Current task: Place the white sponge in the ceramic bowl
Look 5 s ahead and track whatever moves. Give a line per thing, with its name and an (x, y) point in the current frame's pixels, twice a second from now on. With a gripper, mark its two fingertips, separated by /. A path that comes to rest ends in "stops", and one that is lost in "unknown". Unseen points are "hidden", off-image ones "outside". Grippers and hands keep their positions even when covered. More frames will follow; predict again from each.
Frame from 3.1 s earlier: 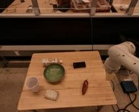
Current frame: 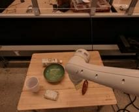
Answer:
robot's right gripper: (77, 88)/(70, 74) (76, 88)/(69, 75) (77, 88)/(72, 74) (72, 92)/(69, 78) (71, 94)/(69, 79) (69, 95)/(67, 82) (62, 96)/(60, 82) (59, 96)/(57, 83) (58, 96)/(59, 83) (57, 96)/(57, 83) (55, 97)/(56, 84)

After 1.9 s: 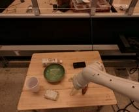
robot's right gripper: (71, 94)/(69, 79) (69, 95)/(68, 81) (64, 96)/(62, 82) (60, 96)/(58, 83) (59, 96)/(60, 83) (57, 96)/(57, 83) (56, 97)/(56, 84) (56, 97)/(56, 84) stops

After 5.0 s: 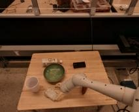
white sponge: (51, 94) (51, 92) (51, 89) (51, 87) (51, 85) (51, 82) (51, 80) (51, 78) (51, 75) (51, 73) (51, 71)
robot's right gripper: (55, 97)/(55, 85) (55, 97)/(55, 85) (55, 94)/(55, 88) (55, 91)/(55, 90) (55, 92)/(55, 91) (55, 89)/(55, 88) (55, 84)/(55, 83) (55, 79)/(55, 78) (57, 74)/(57, 73) (57, 73)/(57, 72) (57, 73)/(57, 72)

